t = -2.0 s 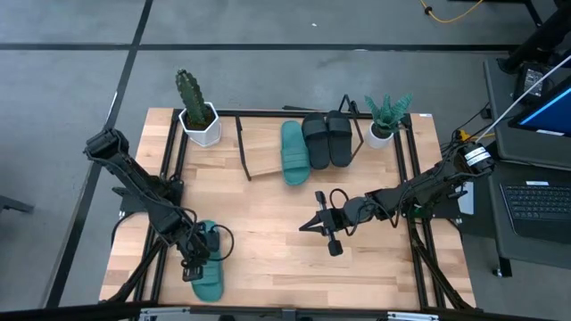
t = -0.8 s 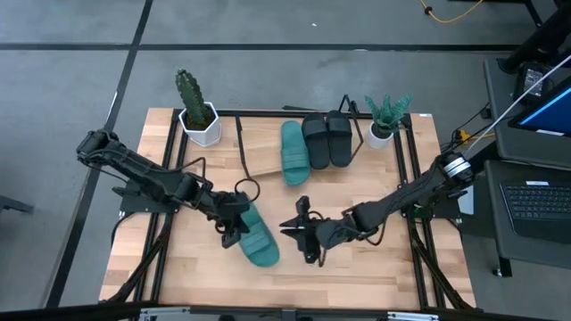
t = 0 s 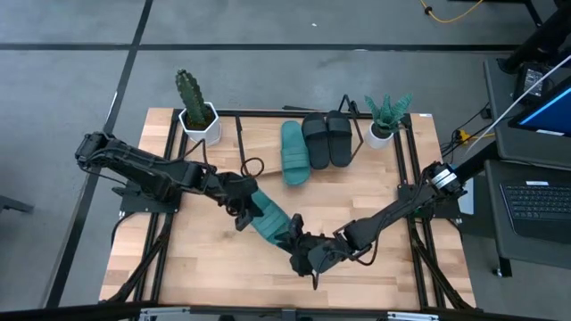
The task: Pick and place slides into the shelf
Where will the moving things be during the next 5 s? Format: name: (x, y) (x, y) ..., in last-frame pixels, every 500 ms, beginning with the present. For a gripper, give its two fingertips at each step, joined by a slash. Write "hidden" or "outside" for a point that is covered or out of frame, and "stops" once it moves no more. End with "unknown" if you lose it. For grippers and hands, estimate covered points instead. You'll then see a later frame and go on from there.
robot's right gripper: (278, 245)/(275, 238) (281, 236)/(279, 230) (281, 235)/(279, 229) (280, 232)/(279, 228) (281, 234)/(279, 229) (281, 236)/(279, 230) (278, 235)/(277, 231) (277, 238)/(276, 235) (277, 238)/(276, 236) (277, 236)/(277, 235) (283, 226)/(283, 225)

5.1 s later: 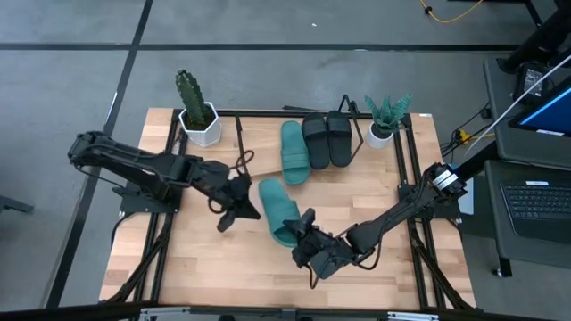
teal slide sandal: (279, 212) (277, 192) (273, 175) (269, 159) (265, 146) (265, 147) (264, 146) (263, 146) (262, 145) (261, 148) (261, 150)
robot's left gripper: (260, 218)/(260, 218) (251, 217)/(251, 217) (245, 218)/(245, 218) (247, 217)/(247, 217) stops
robot's right gripper: (284, 223)/(284, 223) (279, 202)/(279, 202) (275, 168)/(275, 168) (271, 148)/(271, 148) (266, 145)/(266, 144) (265, 147)/(265, 146) (264, 150)/(264, 150) (264, 147)/(264, 146) (264, 150)/(264, 149) (264, 157)/(263, 156) (263, 162)/(262, 156)

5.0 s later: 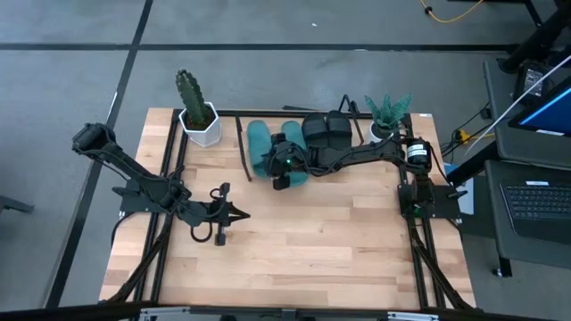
robot's left gripper: (250, 216)/(250, 216) (250, 216)/(250, 216) (250, 216)/(250, 216) (243, 204)/(243, 204) (243, 193)/(243, 193) (241, 183)/(241, 183) (228, 174)/(228, 174) (230, 177)/(230, 177) (230, 182)/(230, 182) (230, 186)/(230, 186) (229, 190)/(229, 190)
robot's right gripper: (263, 162)/(262, 156) (262, 163)/(261, 156) (259, 164)/(259, 161) (272, 166)/(272, 166) (280, 179)/(280, 179) (306, 179)/(306, 179) (327, 178)/(327, 178) (331, 177)/(331, 177) (341, 168)/(341, 168) (352, 172)/(352, 172) (351, 177)/(351, 177)

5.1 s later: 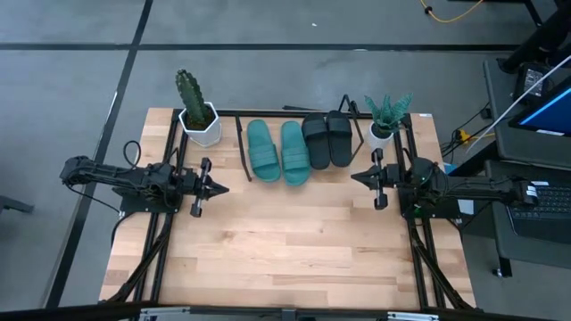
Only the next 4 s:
robot's right gripper: (351, 177)/(351, 177) (351, 172)/(351, 171) (351, 173)/(351, 171) (357, 177)/(357, 176) (360, 192)/(360, 190) stops

